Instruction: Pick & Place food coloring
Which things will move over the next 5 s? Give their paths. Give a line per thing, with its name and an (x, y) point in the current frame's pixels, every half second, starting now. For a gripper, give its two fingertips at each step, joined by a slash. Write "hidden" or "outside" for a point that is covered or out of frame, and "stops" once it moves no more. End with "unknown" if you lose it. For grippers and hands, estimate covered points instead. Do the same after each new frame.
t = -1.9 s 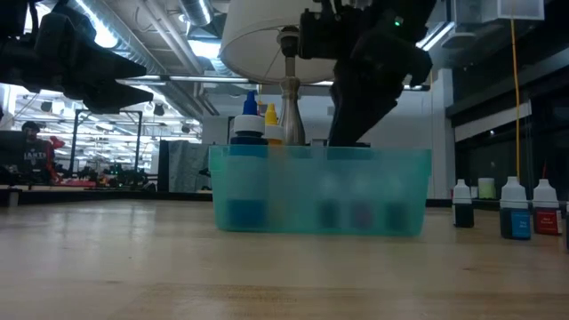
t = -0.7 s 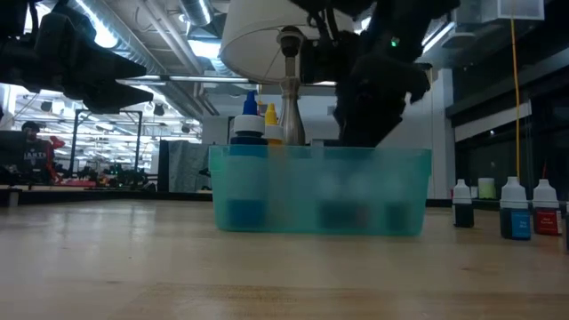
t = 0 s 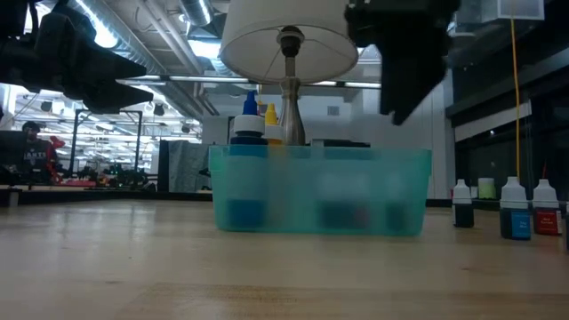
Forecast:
dark green food coloring bottle: (462, 204) (462, 204) (462, 204) (462, 204) (463, 204) (468, 203) (456, 170) (390, 126) (340, 150) (331, 187) (329, 197)
robot's right gripper: (385, 110)/(399, 122) (448, 158)/(460, 159) (457, 198)/(467, 196) (464, 202)/(469, 201) (459, 200)/(461, 199) (462, 200)/(463, 200) (464, 171)/(464, 171) (382, 101)/(382, 103) (330, 139)/(331, 140) (320, 192)/(321, 191) (315, 192)/(319, 189)

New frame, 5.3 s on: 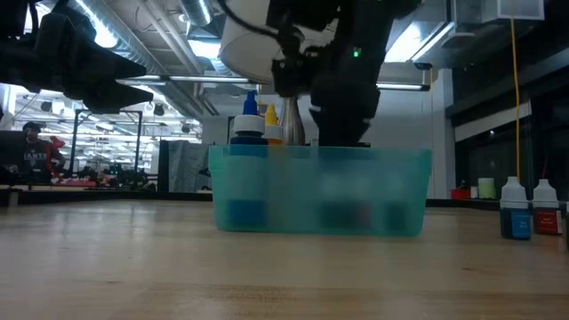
red-label food coloring bottle: (546, 208) (546, 208) (546, 208) (546, 208) (546, 208) (546, 208) (542, 201) (499, 161) (401, 128) (357, 149) hidden
robot's right gripper: (322, 183)/(326, 180) (336, 121)/(345, 128) (412, 103)/(424, 120) (519, 157)/(528, 165) (555, 205)/(558, 207) (554, 206)/(553, 208) (551, 206)/(551, 207) (510, 156)/(508, 157) (397, 114)/(397, 116) (354, 150)/(354, 150) (347, 191)/(347, 189)

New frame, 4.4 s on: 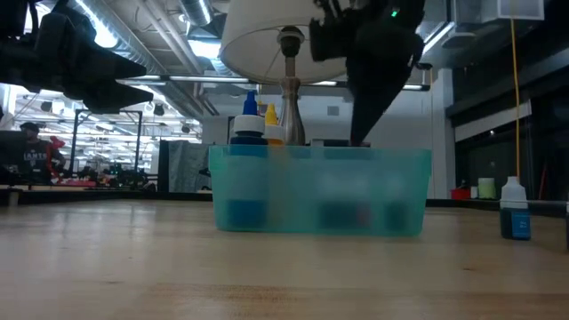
robot's right gripper: (358, 138)/(358, 139) (351, 189)/(350, 187) (346, 193)/(346, 191) (345, 192)/(346, 190) (331, 168)/(332, 167) (344, 124)/(353, 132) (425, 98)/(438, 111) (493, 141)/(500, 150) (511, 201)/(510, 196) (513, 213)/(511, 207) (518, 211)/(516, 209)

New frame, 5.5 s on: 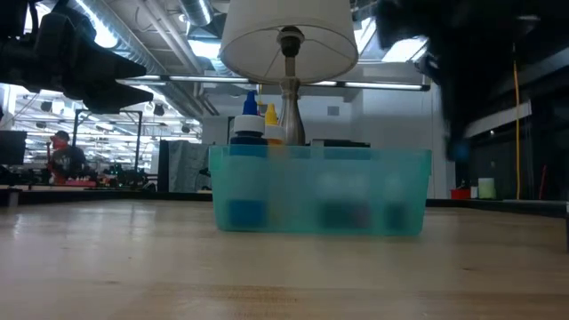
blue-label food coloring bottle: (458, 139) (365, 115) (360, 151) (350, 171) hidden hidden hidden hidden hidden hidden hidden
robot's right gripper: (464, 139)/(461, 139) (369, 111)/(370, 112) (358, 148)/(361, 149) (345, 174)/(347, 172) (345, 184)/(346, 181) (342, 195)/(343, 192) (340, 203)/(341, 200) (339, 204)/(339, 201) (339, 193)/(342, 186) (332, 127)/(344, 130) (380, 53)/(393, 91)

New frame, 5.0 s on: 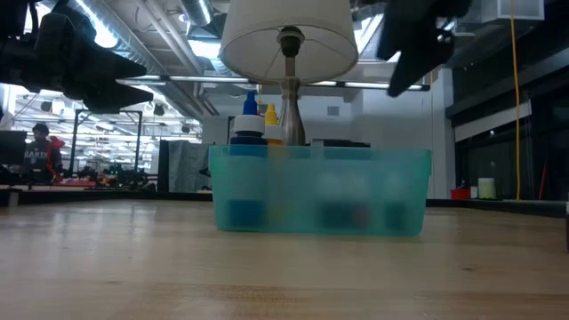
pink-label food coloring bottle: (567, 222) (567, 222) (567, 222) (567, 222) (567, 222) (567, 222) (567, 222) (567, 220) (532, 111) (394, 92) (350, 167)
robot's right gripper: (380, 53)/(393, 91) (565, 21)/(516, 78) outside/(548, 150) outside outside outside outside outside outside/(557, 124) (404, 87)/(402, 89) (354, 164)/(356, 164)

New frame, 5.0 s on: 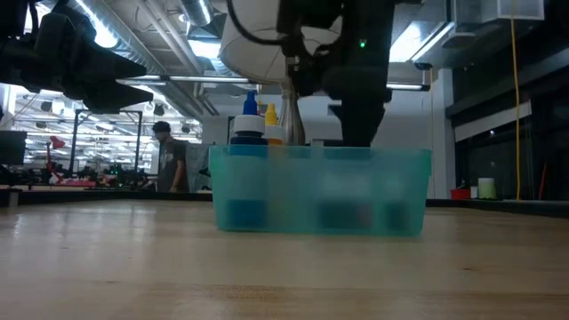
pink-label food coloring bottle: (350, 167) (326, 196) (323, 200) stops
robot's right gripper: (354, 164)/(356, 164) (346, 193)/(348, 191) (343, 195)/(347, 192) (344, 196)/(349, 192) (339, 192)/(348, 187) (365, 124)/(369, 128) (559, 65)/(524, 87) outside outside outside outside

